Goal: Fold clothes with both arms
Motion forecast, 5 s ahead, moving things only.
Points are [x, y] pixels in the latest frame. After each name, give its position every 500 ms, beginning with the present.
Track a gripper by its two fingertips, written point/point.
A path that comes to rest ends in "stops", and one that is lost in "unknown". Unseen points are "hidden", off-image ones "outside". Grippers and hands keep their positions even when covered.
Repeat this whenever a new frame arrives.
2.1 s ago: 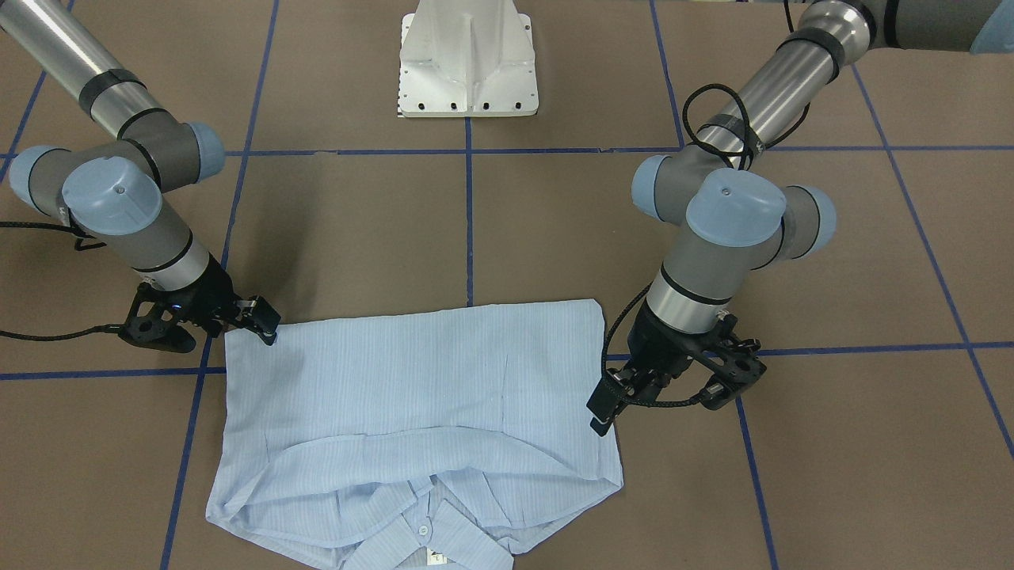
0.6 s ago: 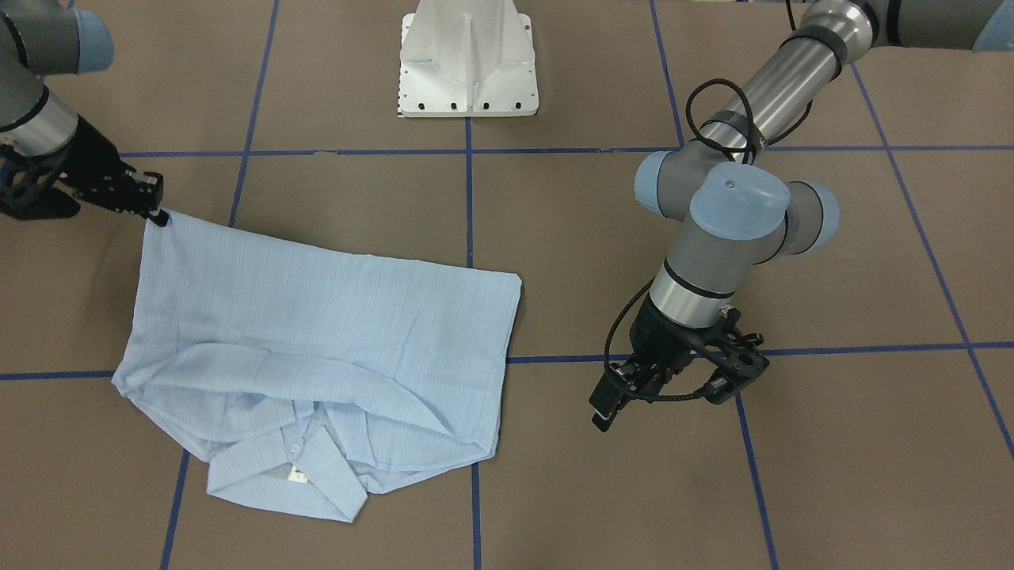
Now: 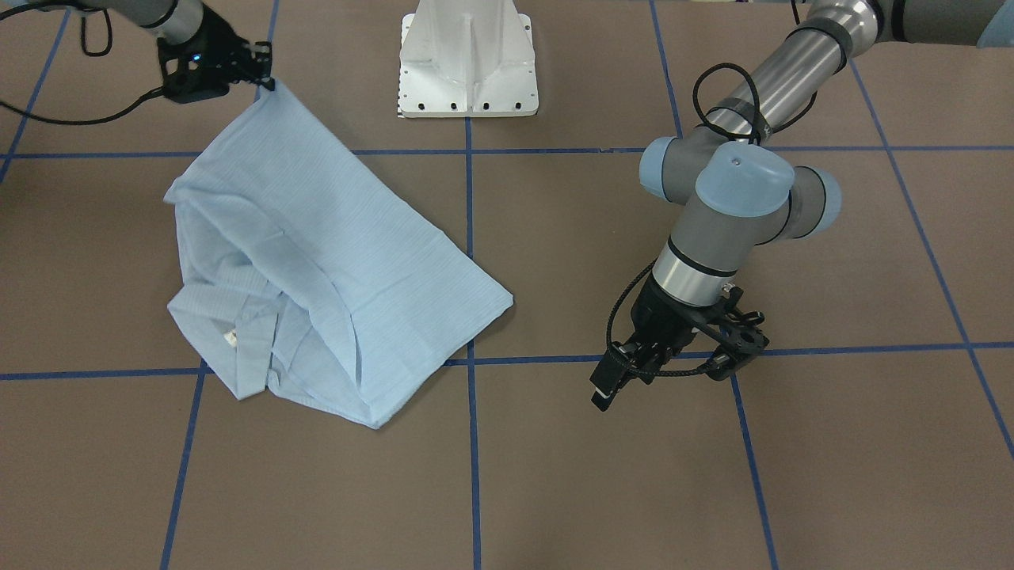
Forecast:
light blue collared shirt: [317, 272] [318, 253] [319, 233] [320, 223] [320, 223] [320, 223] [320, 223] [336, 235] [388, 274] [427, 307] [440, 330]
robot's left gripper: [641, 383]/[600, 407] [636, 374]/[595, 396] [586, 315]/[541, 328] [518, 264]/[473, 276] [495, 258]/[452, 270] [494, 258]/[454, 268] [483, 261]/[462, 267] [486, 265]/[486, 265] [545, 336]/[545, 336] [561, 441]/[561, 441] [560, 482]/[558, 483]
robot's right gripper: [271, 88]/[271, 88] [312, 43]/[310, 44] [347, 74]/[313, 82] [335, 144]/[285, 160] [310, 179]/[256, 199] [303, 182]/[249, 202] [301, 183]/[247, 203] [283, 202]/[228, 220] [280, 216]/[225, 232] [299, 212]/[243, 230] [302, 213]/[245, 230]

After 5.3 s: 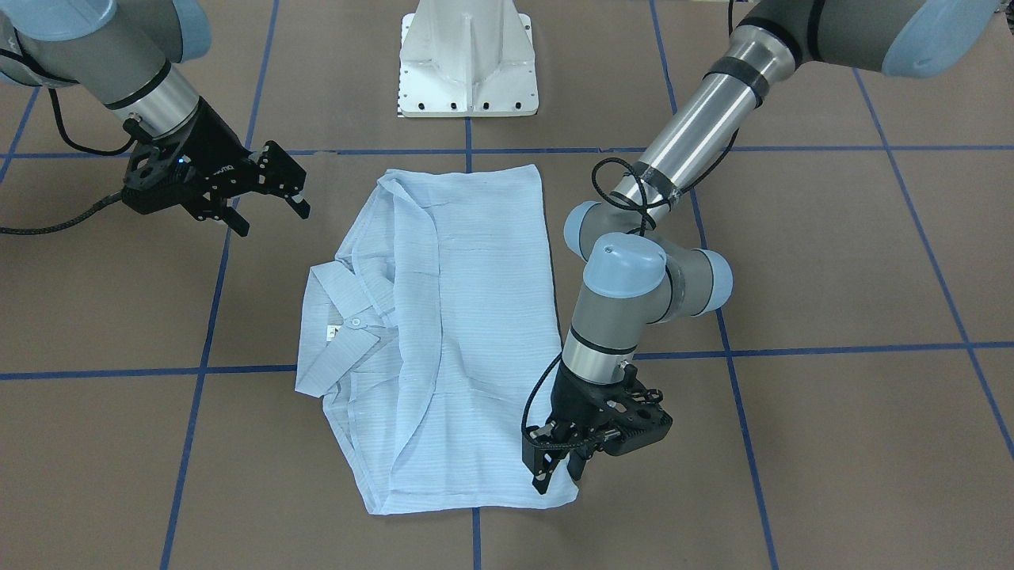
robot's left gripper: [566, 480]/[544, 489] [612, 435]/[560, 446] [643, 363]/[590, 368] [647, 351]/[595, 356] [649, 352]/[597, 357] [649, 353]/[597, 359] [647, 354]/[595, 359] [643, 353]/[591, 359] [640, 351]/[588, 356] [589, 291]/[541, 295] [547, 198]/[502, 205]
robot's right gripper: [307, 216]/[250, 232] [360, 214]/[302, 229] [417, 209]/[361, 225] [439, 204]/[388, 221] [438, 206]/[389, 223] [426, 211]/[378, 227] [393, 227]/[344, 243] [297, 214]/[242, 230] [291, 201]/[235, 218] [318, 191]/[262, 211] [328, 183]/[272, 201]

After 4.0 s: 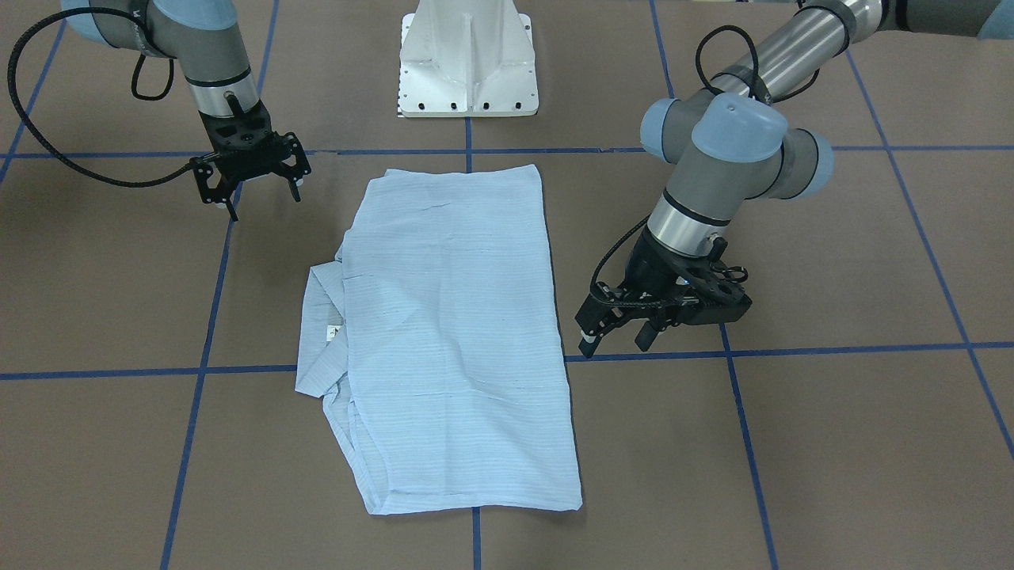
robot's left gripper: [638, 350]/[587, 355] [584, 281]/[537, 285] [544, 192]/[499, 199] [542, 170]/[500, 179] [546, 172]/[506, 182] [536, 176]/[512, 182] [528, 183]/[520, 185] [520, 181]/[519, 181] stops
robot's right gripper: [295, 201]/[238, 218] [319, 190]/[263, 210] [329, 182]/[273, 201] [339, 179]/[283, 197] [347, 178]/[291, 196] [349, 177]/[292, 195] [348, 178]/[291, 196] [354, 175]/[298, 189] [389, 162]/[340, 160] [408, 173]/[365, 156] [411, 189]/[369, 170]

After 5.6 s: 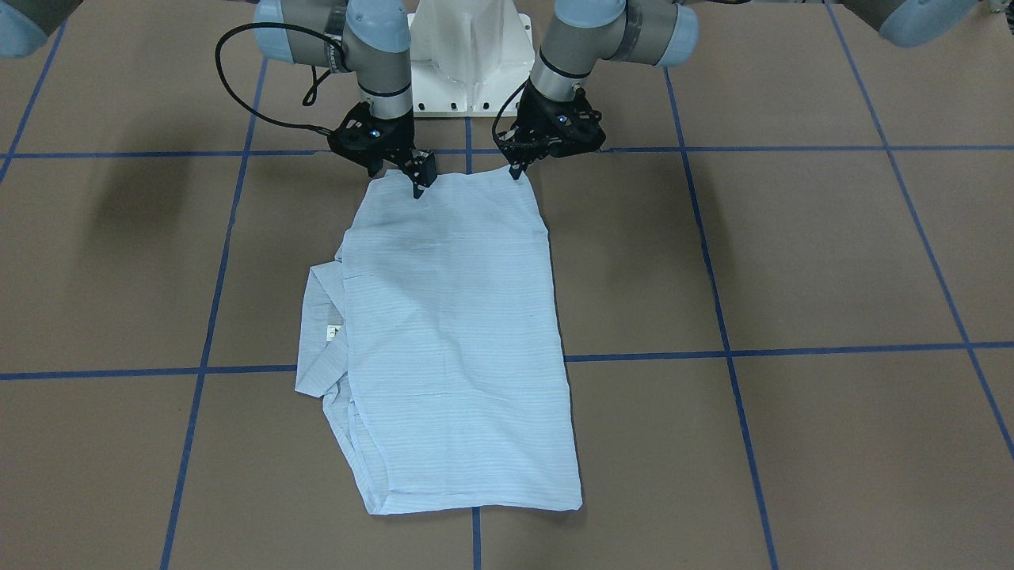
light blue collared shirt: [448, 344] [448, 344] [448, 344] [448, 344] [448, 344] [448, 344] [450, 310] [451, 261] [453, 242] [455, 232] [456, 232]
robot's left gripper: [514, 177]/[513, 177] [514, 178]/[513, 178] [515, 178]/[514, 178] [515, 178]/[514, 178] [514, 178]/[514, 178] [514, 177]/[513, 177] [508, 155]/[508, 155] [506, 94]/[505, 94] [508, 36]/[507, 36] [523, 67]/[522, 67] [543, 126]/[542, 126]
robot's right gripper: [417, 195]/[375, 176] [418, 192]/[377, 172] [419, 188]/[379, 170] [414, 189]/[383, 175] [403, 185]/[394, 181] [401, 179]/[400, 179] [408, 159]/[407, 159] [412, 105]/[411, 105] [414, 47]/[413, 46] [404, 90]/[403, 89] [402, 148]/[401, 148]

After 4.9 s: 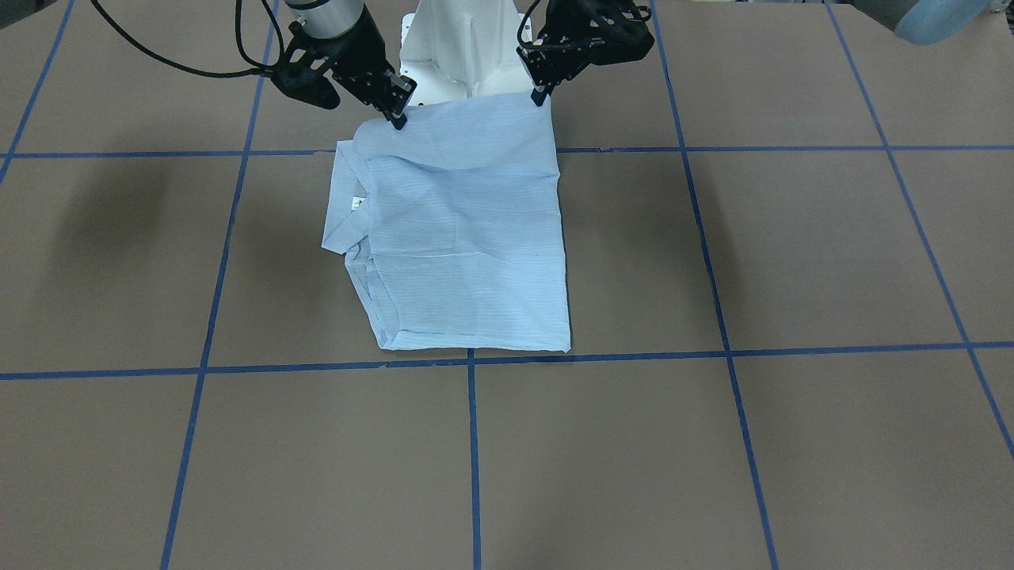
light blue collared shirt: [456, 225] [457, 247] [457, 259] [458, 270] [458, 279] [458, 286] stops
robot's left gripper: [539, 111]/[538, 111] [554, 188]/[554, 188] [559, 254]/[558, 254] [572, 291]/[571, 291] [568, 299]/[567, 300] [565, 314]/[564, 314] [596, 318]/[566, 329] [645, 316]/[597, 333] [770, 305]/[716, 309] [961, 298]/[893, 291] outside
robot's right gripper: [402, 136]/[401, 136] [405, 190]/[404, 190] [404, 244]/[403, 243] [408, 291]/[407, 290] [420, 310]/[418, 309] [422, 312]/[419, 311] [431, 329]/[383, 315] [407, 339]/[347, 324] [260, 344]/[185, 340] [79, 325]/outside outside

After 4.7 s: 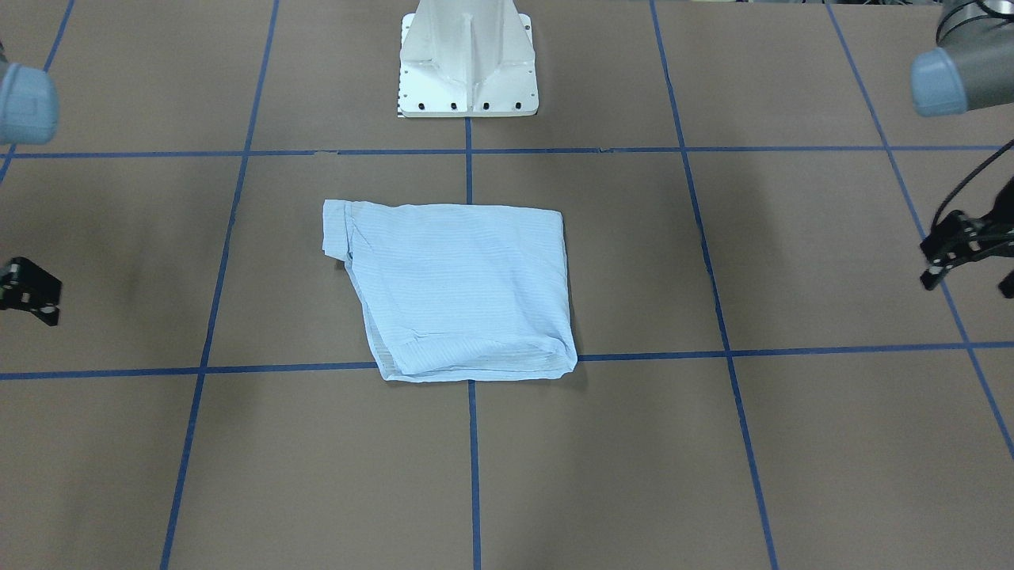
robot's left gripper: outside/[984, 275] outside outside outside outside outside stops

